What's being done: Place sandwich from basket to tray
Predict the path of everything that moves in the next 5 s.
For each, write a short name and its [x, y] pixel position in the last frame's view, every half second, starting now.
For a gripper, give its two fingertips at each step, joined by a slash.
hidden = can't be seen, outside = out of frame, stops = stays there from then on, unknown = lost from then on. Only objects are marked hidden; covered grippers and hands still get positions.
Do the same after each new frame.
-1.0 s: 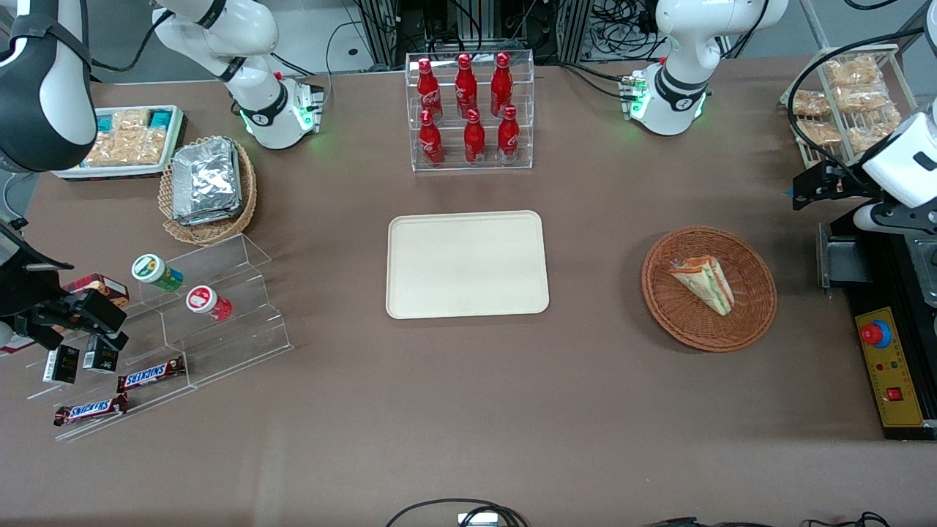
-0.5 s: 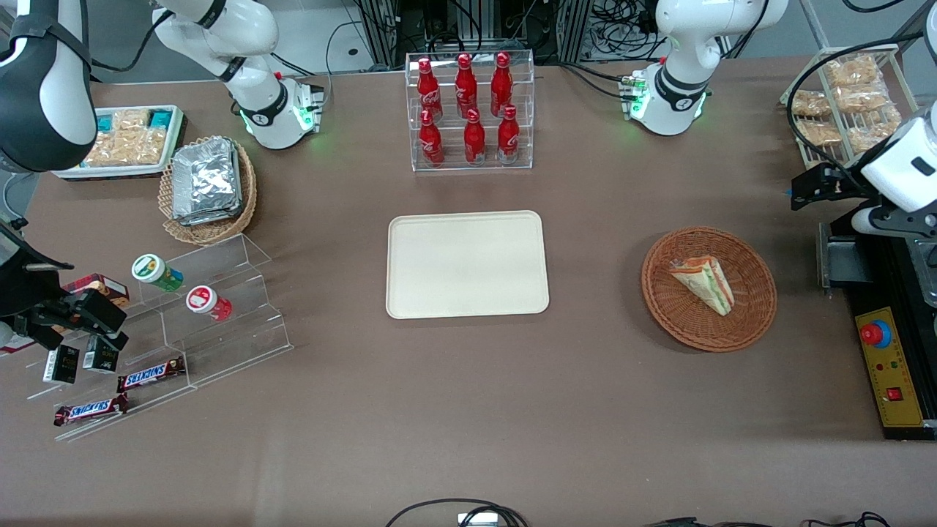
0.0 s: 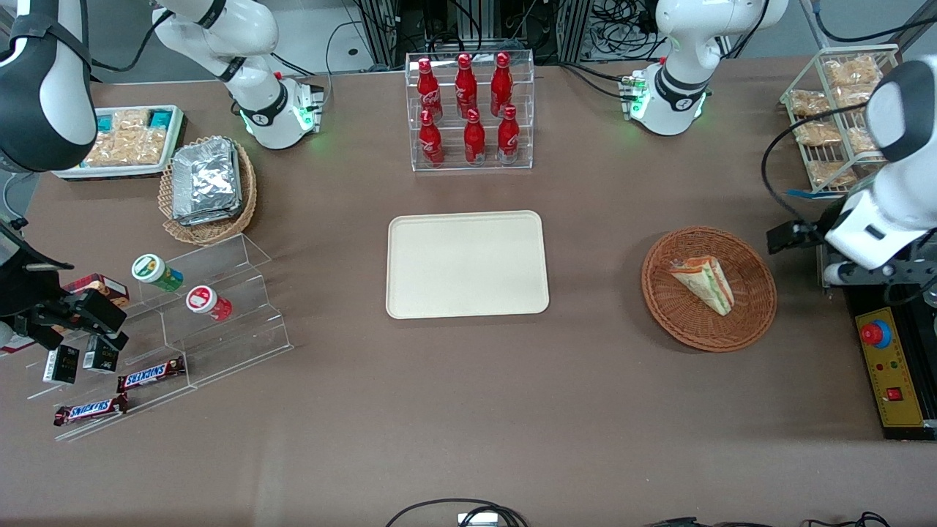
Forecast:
wrapped triangular sandwich: [706, 283] [706, 283] [706, 283] [706, 283] [706, 283] [710, 282] [713, 281] [705, 277] [635, 279] [581, 271] [527, 263]
gripper: [772, 250]/[825, 248] [740, 278]/[783, 266] [712, 283]/[749, 266] [697, 286]/[730, 268] [688, 283]/[719, 265] [693, 280]/[706, 273] [710, 274]/[717, 269] [698, 268]/[707, 264] [624, 262]/[634, 260] [547, 245]/[557, 245] [509, 240]/[517, 241]

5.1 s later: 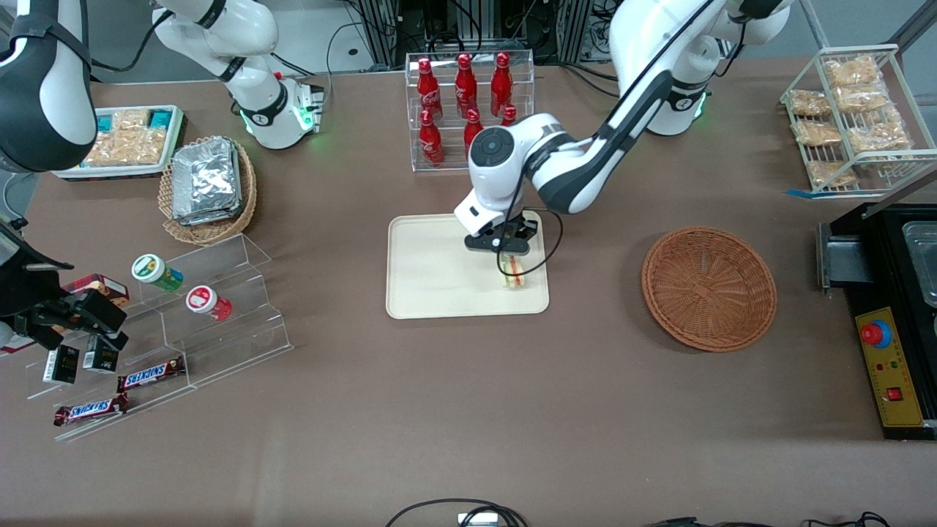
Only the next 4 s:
gripper: [505, 242]/[513, 243] [504, 243]/[511, 243] [498, 240]/[517, 242] [487, 252]/[526, 251] [532, 285]/[574, 272] [609, 312]/[652, 288] [656, 295]/[704, 273] [733, 236]/[792, 228] [750, 212]/[812, 213]

